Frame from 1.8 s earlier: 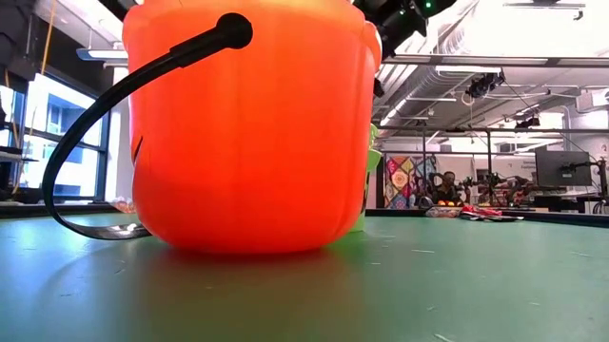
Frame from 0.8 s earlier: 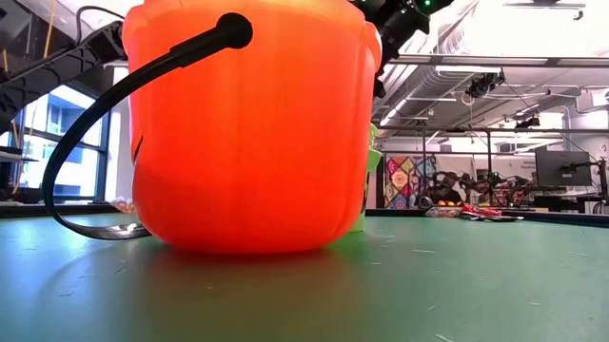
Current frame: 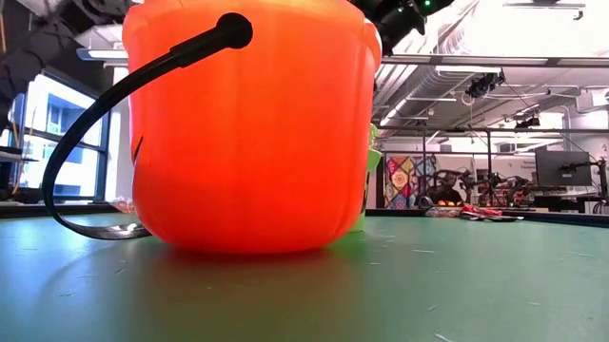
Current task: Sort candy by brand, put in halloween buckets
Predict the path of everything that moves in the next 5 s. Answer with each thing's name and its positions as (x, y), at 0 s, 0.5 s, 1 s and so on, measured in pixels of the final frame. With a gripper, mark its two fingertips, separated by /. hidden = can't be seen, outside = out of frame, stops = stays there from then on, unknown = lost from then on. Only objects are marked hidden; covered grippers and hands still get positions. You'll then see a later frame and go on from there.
robot's left gripper: (163, 172)/(163, 172) (251, 89)/(251, 89) (291, 96)/(293, 93) (231, 109)/(240, 90) (54, 36)/outside outside outside outside outside outside (272, 47)/(272, 46)
robot's right gripper: (319, 82)/(329, 96) (319, 80)/(329, 95) (325, 85)/(336, 99) (325, 85)/(336, 99) (322, 74)/(329, 92) (303, 39)/(311, 70) (362, 34)/(376, 56) (380, 41)/(391, 59) (384, 38)/(392, 57) (390, 23)/(399, 43) (400, 9)/(417, 27)

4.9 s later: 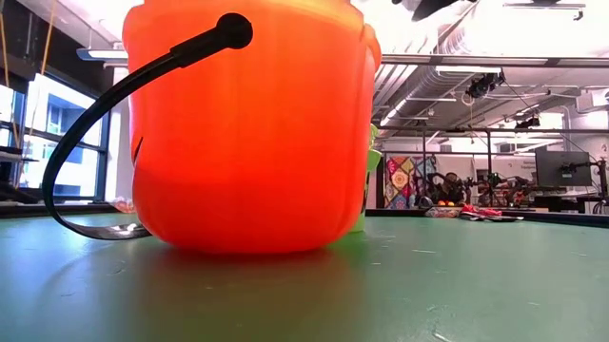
clear-wrapped candy packet: (443, 212) (443, 212) (443, 212) (443, 212) (443, 212) (444, 212) (441, 206) (436, 195) hidden hidden hidden
robot's left gripper: (252, 35)/(252, 35) (294, 103)/(302, 93) (245, 112)/(262, 100) (260, 92)/(276, 76) (237, 91)/(250, 78) (232, 93)/(246, 81) (233, 92)/(246, 80) (232, 92)/(246, 80) (230, 94)/(244, 83) (214, 111)/(230, 102) (148, 176)/(164, 178)
robot's right gripper: (397, 5)/(413, 24) (414, 23)/(434, 36) (418, 62)/(438, 67) (423, 150)/(446, 157) (424, 199)/(448, 200) (426, 212)/(447, 210) (442, 215)/(446, 214) (385, 157)/(386, 157) (316, 116)/(316, 116) (313, 112)/(322, 123) (320, 104)/(331, 113)

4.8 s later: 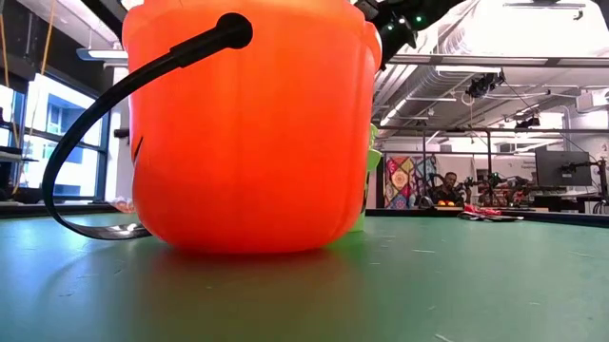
robot's left gripper: (154, 164)/(174, 165) (139, 181)/(149, 184) (126, 194)/(131, 197) (131, 198)/(132, 198) (191, 135)/(191, 135) (289, 91)/(289, 91) (261, 119)/(272, 109) (170, 102)/(173, 82) outside outside outside
robot's right gripper: (317, 102)/(327, 111) (320, 103)/(330, 113) (325, 109)/(335, 118) (326, 109)/(335, 118) (329, 111)/(337, 119) (334, 108)/(342, 116) (346, 94)/(353, 104) (363, 70)/(374, 84) (366, 51)/(377, 68) outside/(417, 23) outside/(434, 1)

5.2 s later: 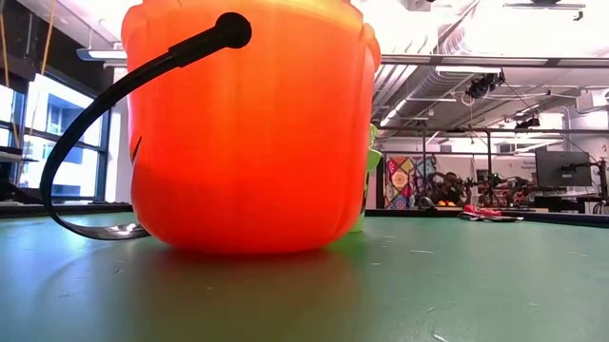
robot's left gripper: outside outside outside outside (328, 88)/(330, 83) (296, 56)/(305, 19) outside outside outside outside outside
robot's right gripper: outside/(433, 2) outside/(432, 2) outside/(422, 2) outside outside outside outside outside outside outside outside

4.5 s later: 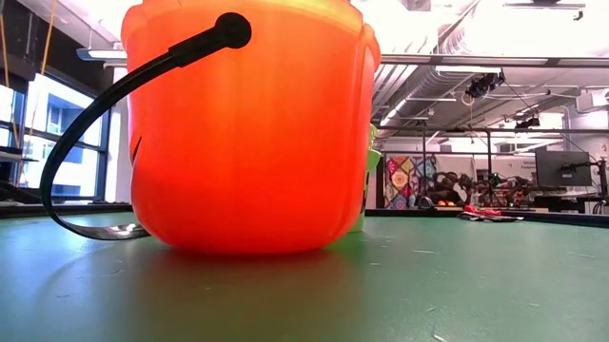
robot's right gripper: outside outside (368, 80)/(368, 80) (332, 112)/(336, 117) (429, 61)/(421, 86) outside outside outside outside (397, 35)/(397, 35) (335, 103)/(337, 106)

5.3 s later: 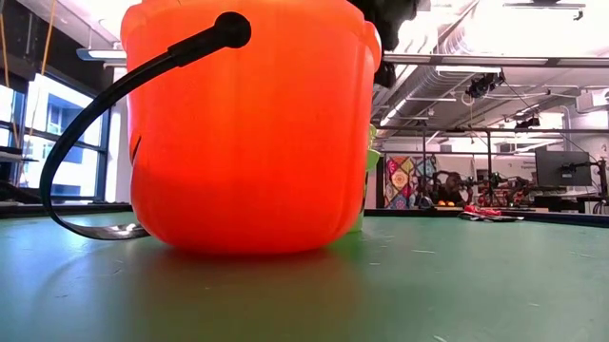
robot's left gripper: outside (210, 79)/(228, 73) (172, 172)/(191, 175) (160, 190)/(179, 195) (149, 205)/(169, 208) (168, 187)/(170, 187) (221, 81)/(222, 80) (300, 57)/(301, 53) (302, 79)/(306, 54) (251, 103)/(259, 88) (248, 104)/(258, 91)
robot's right gripper: (327, 86)/(337, 105) (345, 46)/(350, 56) (370, 59)/(378, 71) (366, 56)/(374, 68) (366, 56)/(374, 68) (367, 56)/(375, 68) (370, 62)/(378, 71) (372, 64)/(379, 72) (377, 67)/(384, 75) (427, 136)/(443, 140) (449, 200)/(475, 201)

